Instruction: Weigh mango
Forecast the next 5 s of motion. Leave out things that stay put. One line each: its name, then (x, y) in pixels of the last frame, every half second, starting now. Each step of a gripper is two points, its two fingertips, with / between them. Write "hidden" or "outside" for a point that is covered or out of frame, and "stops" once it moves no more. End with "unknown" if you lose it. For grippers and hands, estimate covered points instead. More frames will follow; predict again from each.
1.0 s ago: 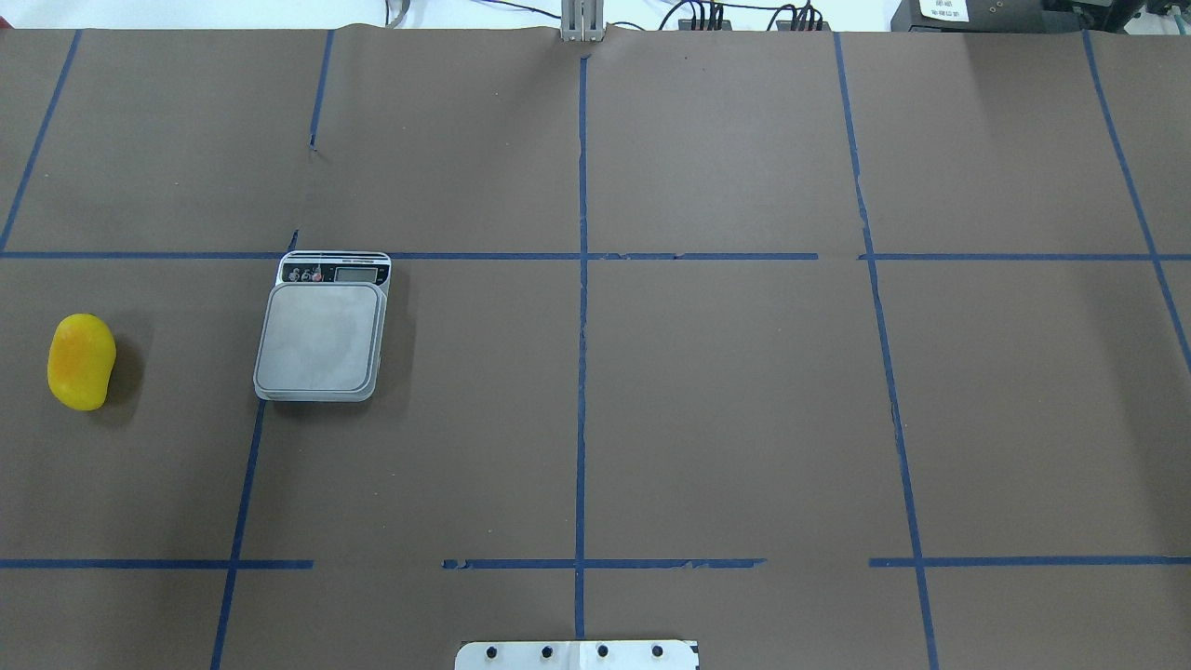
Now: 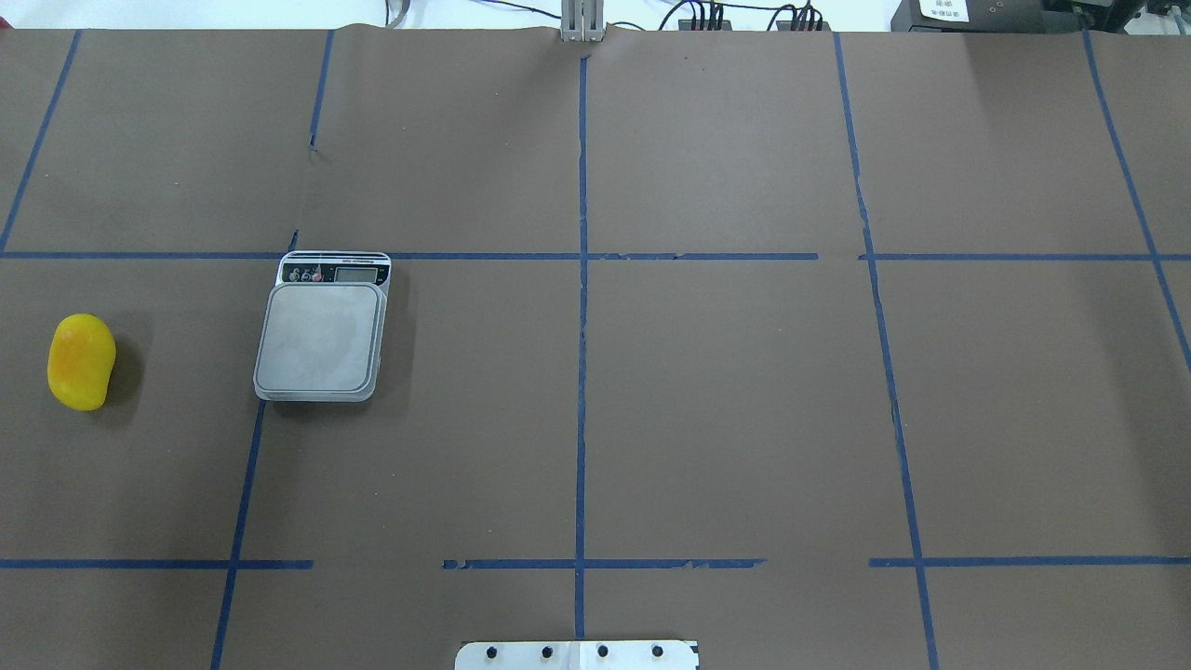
yellow mango: (80, 361) (80, 361) (80, 361) (80, 361) (118, 342) (184, 308) (263, 313) (303, 335) (318, 342) stops
robot's left gripper: outside outside (4, 317)/(78, 307) (42, 341)/(115, 334) (58, 344)/(108, 339) (118, 297)/(170, 293) (258, 304)/(307, 301) (287, 325)/(338, 324) (233, 284)/(305, 284) outside/(39, 245) outside

